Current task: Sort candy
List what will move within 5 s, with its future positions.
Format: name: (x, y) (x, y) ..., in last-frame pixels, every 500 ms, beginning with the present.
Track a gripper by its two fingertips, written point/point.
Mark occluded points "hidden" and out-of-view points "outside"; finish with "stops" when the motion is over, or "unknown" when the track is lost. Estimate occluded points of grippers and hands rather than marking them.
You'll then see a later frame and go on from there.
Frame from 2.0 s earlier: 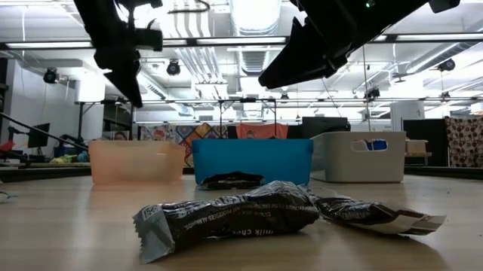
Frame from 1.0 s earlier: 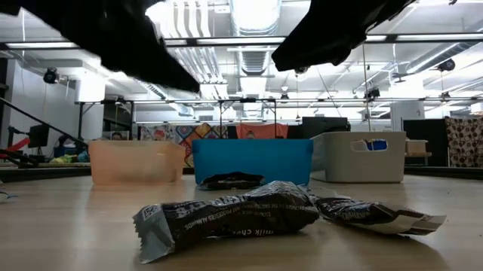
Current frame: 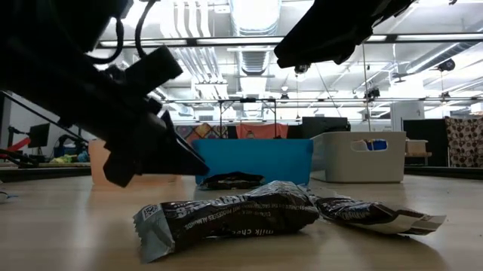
brown wrapped chocolate bar: (230, 181) (230, 181) (230, 181) (230, 181) (226, 180) (224, 182) (225, 182) (226, 180) (224, 176) (228, 161) (233, 148)
robot's left gripper: (202, 163)/(206, 171) (207, 173)/(212, 181) (208, 174)/(213, 181) (211, 184)/(211, 184) (200, 188)/(200, 188) (204, 174)/(205, 176) (201, 175)/(209, 185) (204, 187)/(212, 196) (208, 192)/(208, 192) (223, 125)/(223, 125) (224, 123)/(224, 123)
robot's right gripper: (278, 56)/(281, 65) (278, 56)/(281, 65) (278, 56)/(281, 65) (278, 56)/(281, 65) (278, 56)/(281, 65) (279, 57)/(281, 66) (279, 58)/(281, 66) (279, 58)/(281, 66) (279, 58)/(282, 66) (270, 94)/(266, 91) (246, 109)/(243, 101)

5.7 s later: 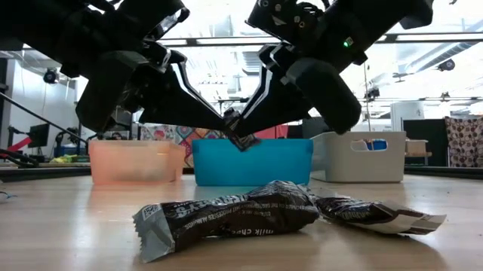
brown wrapped chocolate bar: (239, 130) (233, 119) (208, 78) (234, 118) hidden hidden hidden hidden hidden hidden hidden
robot's left gripper: (223, 124)/(223, 124) (214, 112)/(214, 113) (185, 57)/(185, 54) (132, 87)/(129, 79) outside outside outside outside outside outside (4, 119)/(3, 119)
robot's right gripper: (241, 130)/(240, 127) (236, 118)/(236, 118) (211, 76)/(211, 76) (240, 115)/(240, 115) (238, 124)/(240, 124) (242, 112)/(247, 113) (240, 104)/(244, 105) (240, 104)/(244, 105) (240, 104)/(244, 105) (240, 104)/(244, 105) (248, 107)/(251, 108)

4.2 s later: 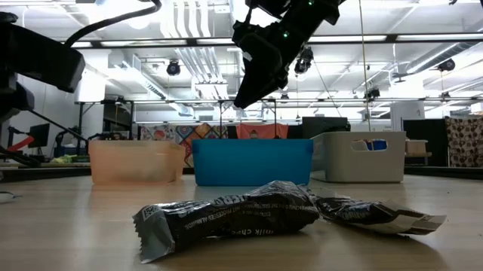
dark wrapped candy bar: hidden hidden (50, 81) (121, 94) (193, 107) (250, 118) hidden hidden hidden hidden hidden
robot's left gripper: outside outside (84, 84)/(83, 83) (194, 71)/(194, 71) (240, 84)/(240, 84) (255, 117)/(255, 118) (254, 124)/(256, 127) (257, 115)/(260, 117) (253, 60)/(255, 58) outside outside
robot's right gripper: (240, 104)/(244, 105) (240, 103)/(244, 105) (265, 104)/(268, 105) (299, 57)/(299, 64) (357, 11)/(350, 26) outside/(448, 14) outside outside outside outside outside

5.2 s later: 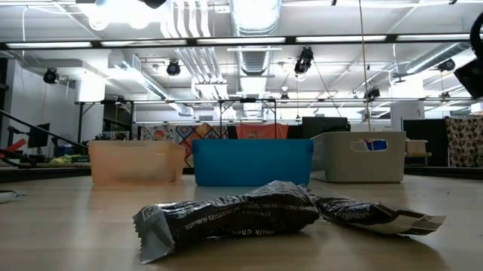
red wrapped candy: hidden (389, 66) (359, 82) hidden hidden hidden hidden hidden hidden hidden hidden
brown Hershey's chocolate bar: (225, 218) (225, 218) (225, 218) (225, 218) (225, 218) (225, 218) (225, 218) (225, 218) (225, 218) (222, 218) (216, 215)
robot's left gripper: outside outside (197, 0)/outside (174, 34)/(173, 27) (158, 40)/(157, 32) (90, 65)/(89, 56) (69, 32)/(62, 17) (166, 31)/(159, 13) (190, 98)/(174, 68) (216, 186)/(213, 193) (195, 206)/(188, 219)
robot's right gripper: outside (468, 96)/(468, 96) (353, 72)/(353, 72) (344, 98)/(344, 98) (346, 109)/(346, 109) (335, 98)/(335, 98) (334, 85)/(334, 85) (354, 39)/(354, 39) (414, 2)/(414, 3) outside outside

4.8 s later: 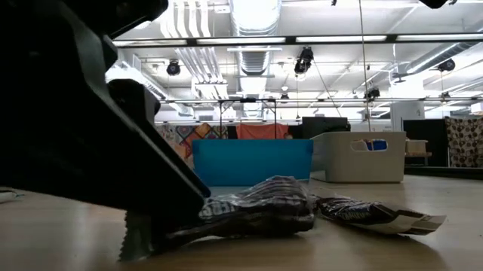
brown Hershey's chocolate bar: (219, 217) (211, 212) (199, 126) (211, 78) (236, 97) (241, 120) hidden hidden hidden hidden hidden
robot's left gripper: (205, 196)/(199, 208) (189, 213)/(185, 219) (163, 164)/(161, 164) (200, 46)/(200, 45) (230, 95)/(230, 96) (233, 117)/(234, 118) (230, 116)/(233, 118) (233, 90)/(234, 89) (215, 84)/(212, 84) (196, 86)/(191, 86) (177, 47)/(173, 41)
robot's right gripper: outside outside outside (392, 7)/(392, 7) (371, 22)/(371, 22) (370, 22)/(370, 22) (370, 23)/(370, 23) (365, 26)/(365, 26) (358, 46)/(358, 46) outside outside

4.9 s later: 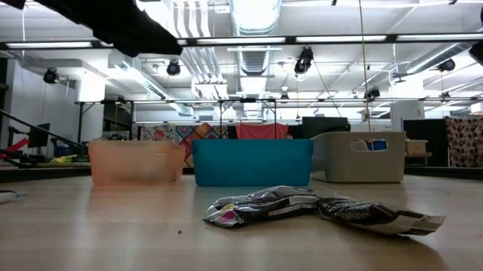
red wrapped candy: hidden hidden hidden hidden hidden (350, 79) (349, 101) (352, 125) (357, 140) (359, 147) (359, 147)
robot's left gripper: (180, 50)/(176, 44) (176, 50)/(172, 45) (178, 57)/(175, 52) (179, 56)/(176, 52) (181, 53)/(179, 49) (184, 45)/(183, 40) (188, 32)/(188, 24) (188, 31)/(188, 23) (187, 32)/(187, 21) (136, 27)/(135, 8) outside
robot's right gripper: outside outside outside outside outside (377, 88)/(377, 88) (336, 86)/(336, 86) (344, 115)/(346, 114) (337, 105)/(347, 102) (330, 80)/(337, 81) (329, 87)/(336, 87)

